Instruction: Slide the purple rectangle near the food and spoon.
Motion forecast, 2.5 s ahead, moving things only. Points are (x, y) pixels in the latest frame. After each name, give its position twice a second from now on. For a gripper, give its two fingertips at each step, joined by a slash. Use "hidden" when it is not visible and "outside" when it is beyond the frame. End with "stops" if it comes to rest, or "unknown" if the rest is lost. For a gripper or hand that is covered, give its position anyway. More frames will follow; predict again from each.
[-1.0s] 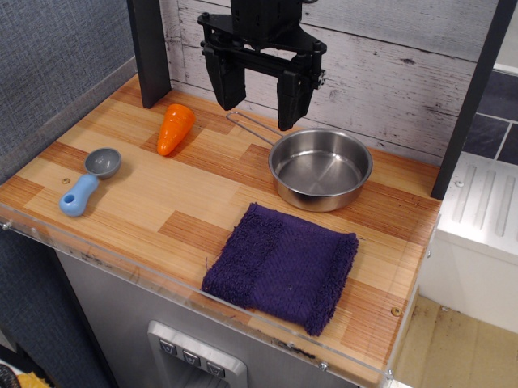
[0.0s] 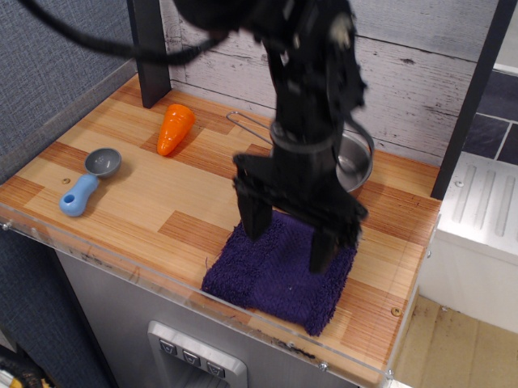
purple cloth: (282, 267) (240, 250) (198, 233) (164, 220) (161, 219) (159, 219)
black robot gripper: (255, 238)/(318, 272) (216, 234)/(274, 263) (176, 230)/(230, 254) (147, 217)/(197, 238) (157, 170)/(206, 193) (168, 123)/(214, 148)

